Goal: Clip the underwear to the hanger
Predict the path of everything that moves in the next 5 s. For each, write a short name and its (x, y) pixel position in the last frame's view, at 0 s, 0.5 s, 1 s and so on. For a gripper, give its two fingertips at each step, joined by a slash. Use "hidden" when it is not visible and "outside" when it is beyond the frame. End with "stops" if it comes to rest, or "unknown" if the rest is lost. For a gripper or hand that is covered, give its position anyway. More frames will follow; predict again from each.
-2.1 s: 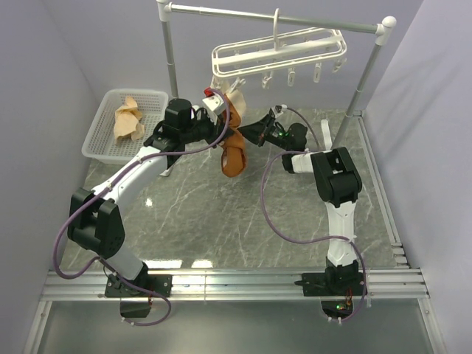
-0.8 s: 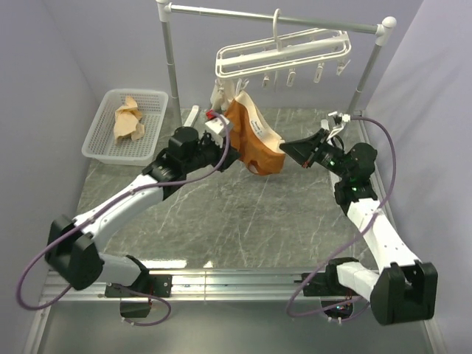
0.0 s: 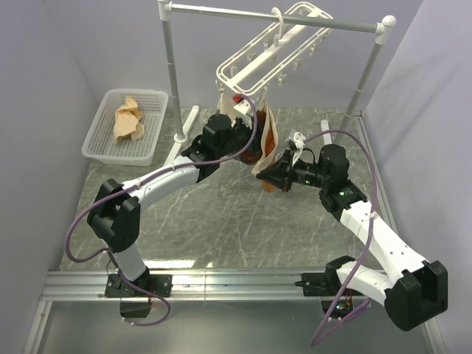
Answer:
orange underwear with cream waistband: (262, 144) (259, 136) (251, 131) (248, 128) (245, 128) (241, 126) (235, 120) (236, 120) (232, 117) (235, 121) (238, 121)
white clip hanger: (274, 50) (276, 52) (279, 49) (280, 50) (282, 51) (284, 52) (285, 53) (285, 53) (277, 51) (274, 54) (271, 55)
grey underwear with cream waistband: (227, 119) (224, 118) (223, 111) (218, 107) (217, 105) (217, 104) (217, 103) (217, 102) (215, 96) (215, 104) (208, 110)
robot's left gripper: (273, 137)/(273, 137) (271, 134)/(272, 136) (243, 131)/(250, 140) (228, 127)/(235, 136) (247, 127)/(255, 139) (275, 106)/(290, 118) (289, 83)/(306, 91) (294, 77)/(301, 79) (288, 80)/(292, 82) stops
robot's right gripper: (257, 174)/(257, 174) (257, 167)/(257, 167) (251, 166)/(252, 165) (248, 162)/(254, 153) (284, 127)/(294, 122) (300, 96)/(314, 94) (312, 82)/(327, 82) (305, 86)/(320, 83) (295, 82)/(308, 78) (284, 82)/(295, 76) (279, 75)/(285, 71)

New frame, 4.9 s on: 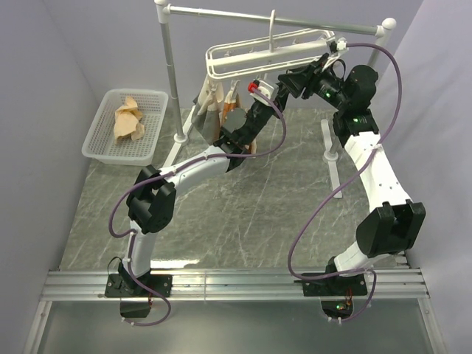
orange underwear with cream waistband: (237, 122) (239, 118) (240, 122) (236, 125) (235, 126) (232, 127) (231, 126) (227, 124) stops
grey underwear with cream waistband: (208, 111) (211, 108) (217, 107) (216, 107) (212, 107) stops
robot's left gripper: (289, 83)/(292, 85) (283, 85)/(293, 91) (252, 99)/(265, 126) (250, 116)/(250, 146) (267, 130)/(260, 157) (259, 126)/(251, 152) (248, 127)/(241, 148) (243, 131)/(240, 139) (247, 125)/(240, 146) (251, 117)/(243, 140) (254, 115)/(246, 138)

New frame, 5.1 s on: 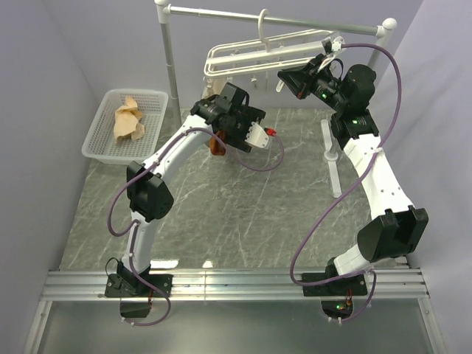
orange underwear with cream waistband: (226, 125) (225, 124) (226, 123) (228, 122) (236, 120) (242, 117) (242, 116) (242, 115) (242, 114) (243, 113) (248, 114)
robot's left gripper: (252, 119)/(243, 141) (244, 133)/(242, 138) (245, 131)/(245, 131) (254, 116)/(254, 116) (265, 110)/(265, 110) (268, 104)/(268, 104) (270, 105)/(270, 105) (270, 101)/(270, 101) (271, 96)/(271, 96) stops
robot's right gripper: (279, 72)/(280, 72) (279, 72)/(280, 72) (279, 72)/(280, 72) (278, 73)/(278, 73) (277, 76)/(278, 75) (276, 76)/(276, 76) (273, 78)/(274, 77) (274, 78)/(274, 78) (273, 79)/(273, 79) (267, 89)/(275, 83) (265, 89)/(277, 81)

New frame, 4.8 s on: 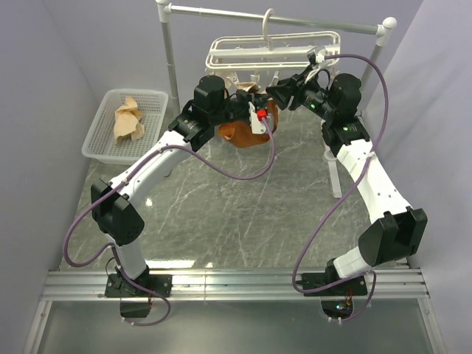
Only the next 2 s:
orange underwear with cream waistband: (249, 116) (247, 113) (254, 101) (259, 112) (257, 106)
robot's left gripper: (271, 97)/(271, 97) (271, 93)/(271, 94) (260, 102)/(262, 133) (212, 120)/(229, 136) (166, 164)/(189, 165)
robot's right gripper: (266, 89)/(275, 83) (274, 83)/(287, 77) (290, 96)/(305, 90) (296, 122)/(313, 116) (296, 162)/(314, 157)

